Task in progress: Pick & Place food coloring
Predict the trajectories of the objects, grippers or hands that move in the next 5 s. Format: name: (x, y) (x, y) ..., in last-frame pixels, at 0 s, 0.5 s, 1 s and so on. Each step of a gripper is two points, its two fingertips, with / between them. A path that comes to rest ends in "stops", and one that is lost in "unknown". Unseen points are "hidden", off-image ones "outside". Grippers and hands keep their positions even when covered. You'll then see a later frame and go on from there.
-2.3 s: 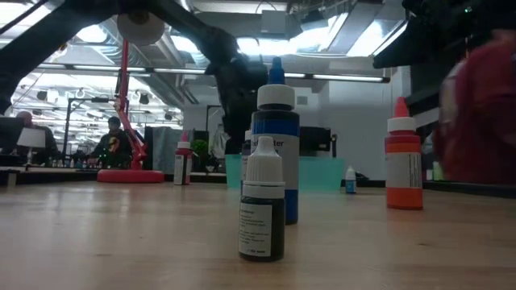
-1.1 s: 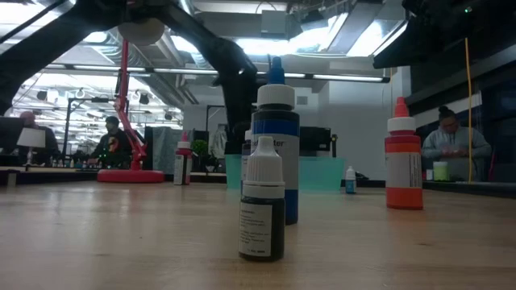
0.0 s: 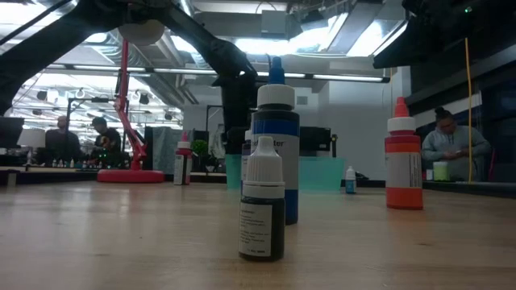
robot's left gripper: (239, 172)/(240, 173) (246, 146)/(247, 146) (262, 70)/(261, 66) (264, 46)/(258, 41) (266, 28)/(259, 21) (285, 86)/(274, 78) (288, 162)/(272, 158) (291, 179)/(280, 177) (289, 180)/(281, 178) (283, 169)/(280, 168) (295, 38)/(295, 35)

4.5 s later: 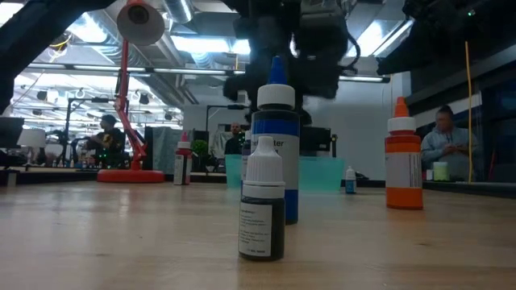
small pink food coloring bottle: hidden (296, 39) (256, 32) (244, 79) (238, 109) (235, 129) hidden hidden hidden hidden hidden
robot's left gripper: (283, 169)/(280, 168) (295, 38)/(295, 35) (255, 33)/(255, 31) (245, 71)/(244, 70) (245, 117)/(244, 116) (249, 142)/(248, 141) (251, 153)/(250, 153) (249, 158)/(248, 158) (252, 165)/(250, 164) (251, 169)/(249, 169) (250, 167)/(246, 168)

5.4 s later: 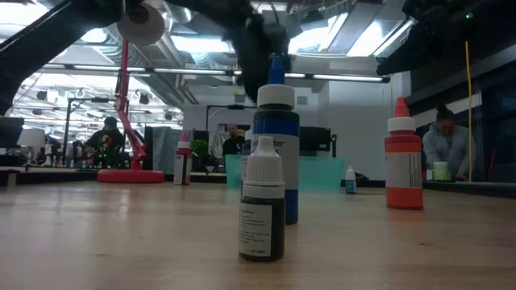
robot's left gripper: (272, 120)/(270, 119) (292, 70)/(289, 68) (297, 81)/(295, 77) (298, 131)/(300, 127) (293, 152)/(296, 150) (290, 173)/(293, 172) (297, 178)/(300, 177) (293, 178)/(295, 178) (290, 178)/(291, 178) (294, 170)/(295, 169) (298, 102)/(298, 100)
robot's right gripper: (379, 66)/(378, 70) (379, 66)/(378, 70) (379, 66)/(378, 70) (379, 67)/(379, 71) (384, 74)/(383, 77) (384, 74)/(383, 77) (384, 75)/(383, 78) stops

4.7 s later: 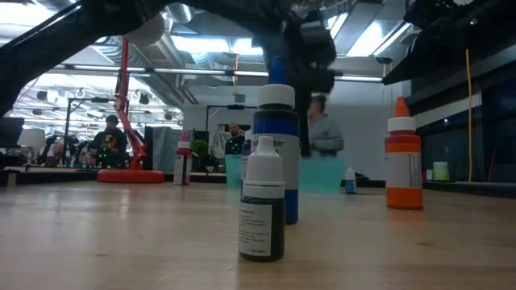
robot's left gripper: (303, 145)/(304, 144) (277, 86)/(278, 84) (254, 86)/(254, 85) (255, 118)/(255, 117) (256, 150)/(256, 150) (258, 160)/(259, 160) (255, 163)/(255, 163) (253, 172)/(253, 172) (253, 172)/(254, 172) (251, 155)/(252, 154) (262, 76)/(262, 70)
robot's right gripper: (386, 78)/(385, 80) (386, 78)/(385, 81) (386, 78)/(385, 81) (386, 78)/(385, 81) (386, 78)/(385, 81) (388, 80)/(386, 82) (388, 80)/(386, 82) (387, 80)/(386, 82) (387, 80)/(386, 82) (387, 79)/(386, 82) (379, 67)/(378, 70)

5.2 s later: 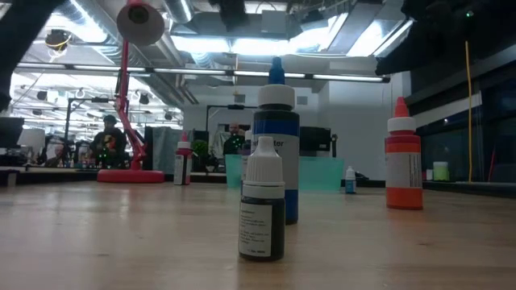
small blue food coloring bottle with white cap: (351, 180) (351, 180) (351, 180) (351, 180) (351, 180) (351, 180) (351, 180) (350, 180) (343, 160) hidden hidden
robot's left gripper: (248, 25)/(245, 15) outside outside outside outside stops
robot's right gripper: (378, 64)/(377, 69) (375, 70)/(374, 74) (367, 72)/(365, 77) (369, 117)/(368, 122) (350, 150)/(351, 156) (350, 175)/(353, 178) (347, 174)/(350, 178) (348, 175)/(350, 177) (349, 167)/(350, 169) (304, 85)/(304, 87) (285, 76)/(286, 78)

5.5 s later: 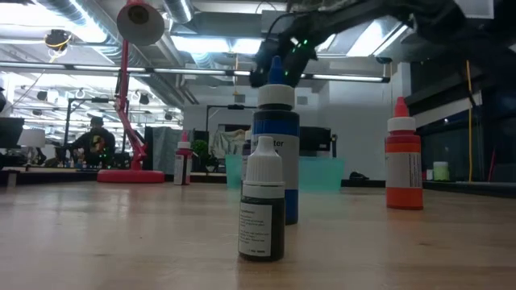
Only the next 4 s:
robot's right gripper: (261, 122)/(262, 123) (252, 148)/(253, 149) (252, 154)/(254, 155) (252, 159)/(253, 159) (252, 170)/(254, 171) (251, 171)/(253, 172) (250, 166)/(254, 167) (262, 140)/(266, 142) (282, 104)/(285, 107)

